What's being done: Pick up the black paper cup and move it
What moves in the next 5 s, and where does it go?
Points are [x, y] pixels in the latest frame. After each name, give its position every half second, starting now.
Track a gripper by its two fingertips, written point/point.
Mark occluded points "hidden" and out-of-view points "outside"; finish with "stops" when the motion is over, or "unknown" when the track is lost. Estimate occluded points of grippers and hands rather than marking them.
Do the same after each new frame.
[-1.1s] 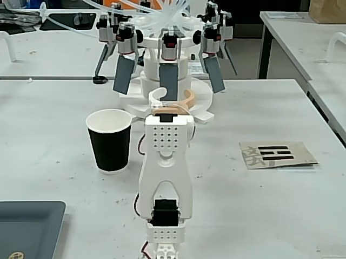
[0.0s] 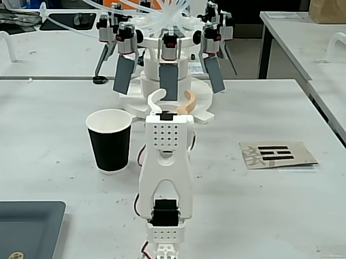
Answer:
robot gripper: [164, 91]/[188, 92] [163, 92]/[188, 95] [159, 96]/[188, 99] [145, 100]/[185, 102] [117, 104]/[173, 101] [89, 119]/[157, 108] [79, 124]/[148, 109] [74, 124]/[142, 108] [70, 121]/[135, 105] [69, 124]/[132, 108] [70, 125]/[130, 110]

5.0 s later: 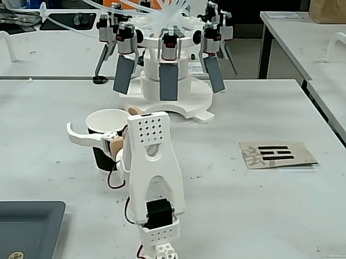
black paper cup: [110, 140] [110, 140] [110, 140] [114, 137] [116, 130] [117, 125] [120, 126] [128, 127] [141, 127] [151, 118] [161, 110]
robot gripper: [70, 125]/[130, 110] [72, 128]/[129, 115] [84, 128]/[129, 117] [96, 125]/[129, 117] [100, 119]/[129, 113] [101, 115]/[131, 110] [104, 116]/[135, 111] [112, 117]/[144, 112] [125, 114]/[157, 112] [137, 106]/[167, 106] [148, 99]/[177, 99]

